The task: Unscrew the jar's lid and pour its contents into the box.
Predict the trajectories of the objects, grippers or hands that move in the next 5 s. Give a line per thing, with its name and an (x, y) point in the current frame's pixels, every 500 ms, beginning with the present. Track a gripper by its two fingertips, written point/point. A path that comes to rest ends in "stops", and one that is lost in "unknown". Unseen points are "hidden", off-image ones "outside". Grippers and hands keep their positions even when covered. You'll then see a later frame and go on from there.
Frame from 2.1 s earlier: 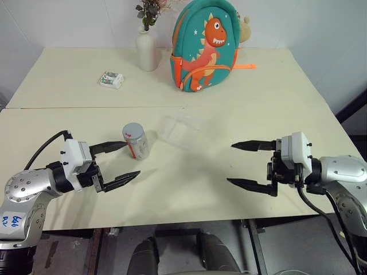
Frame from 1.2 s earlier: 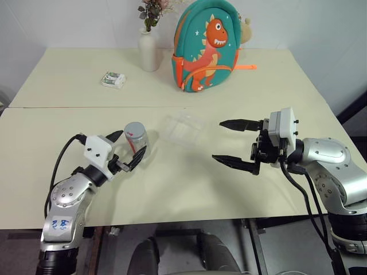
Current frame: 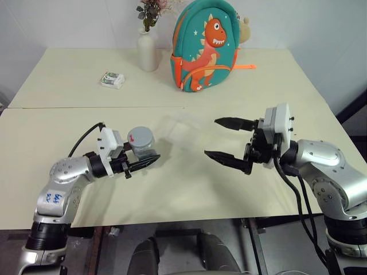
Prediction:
silver jar: (144, 150) (167, 149) (184, 151) (183, 150) (184, 151) (190, 156) (189, 157) (181, 155) (186, 148) (185, 147) (181, 147)
grey lid with red mark: (140, 137) (166, 136) (184, 137) (183, 136) (184, 137) (189, 141) (189, 143) (181, 142) (186, 134) (184, 132) (181, 132)
left gripper: (148, 142)/(161, 155) (172, 141)/(181, 157) (189, 144)/(196, 160) (189, 143)/(196, 160) (190, 144)/(197, 161) (200, 148)/(202, 170) (198, 149)/(199, 171) (190, 147)/(193, 168) (194, 140)/(199, 159) (192, 139)/(198, 157) (189, 139)/(196, 157)
right gripper: (214, 121)/(204, 151) (193, 117)/(181, 146) (178, 119)/(165, 147) (179, 122)/(167, 145) (178, 126)/(172, 144) (177, 131)/(181, 154) (180, 131)/(187, 156) (185, 118)/(189, 150) (172, 117)/(168, 148) (178, 114)/(174, 143) (187, 113)/(183, 141)

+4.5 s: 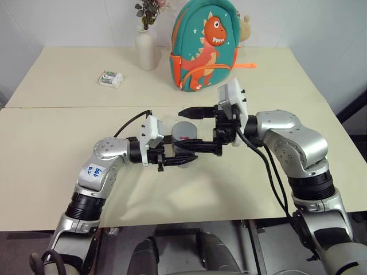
grey lid with red mark: (184, 132) (181, 132) (178, 132) (179, 132) (177, 130) (178, 131) stops
left gripper: (192, 139)/(198, 157) (189, 139)/(196, 157) stops
right gripper: (178, 114)/(174, 143) (187, 113)/(183, 141) (190, 112)/(186, 140) (175, 113)/(169, 141) (191, 112)/(185, 138) (197, 108)/(189, 133) (178, 114)/(171, 140) (183, 111)/(176, 136) (208, 109)/(200, 130) (196, 111)/(192, 136) (178, 116)/(174, 142)

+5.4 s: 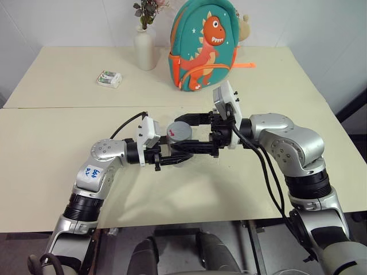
silver jar: (180, 147) (178, 144) (169, 142) (166, 141) (166, 140) (154, 129) (150, 104) (165, 89) (189, 88) (172, 73) (97, 97)
grey lid with red mark: (179, 132) (176, 120) (211, 116) (225, 132) (226, 143) (226, 144) (228, 144) (231, 145) (234, 145) (232, 144) (229, 142)
small brown pellet: hidden hidden hidden hidden hidden hidden hidden hidden (198, 134) (190, 129) (188, 128)
left gripper: (187, 138)/(193, 155) (186, 136)/(192, 153) (176, 135)/(184, 151) (173, 134)/(181, 150) (173, 133)/(181, 149) (161, 124)/(170, 140) (149, 99)/(163, 116) (167, 76)/(174, 89) (193, 79)/(201, 84) (172, 66)/(179, 60) (91, 97)/(110, 100)
right gripper: (174, 120)/(170, 146) (172, 110)/(167, 131) (209, 109)/(201, 122) (224, 126)/(216, 135) (232, 133)/(216, 144) (227, 107)/(217, 133) (218, 104)/(211, 131) (220, 104)/(210, 127) (221, 97)/(208, 117) (224, 100)/(210, 118) (216, 114)/(206, 140)

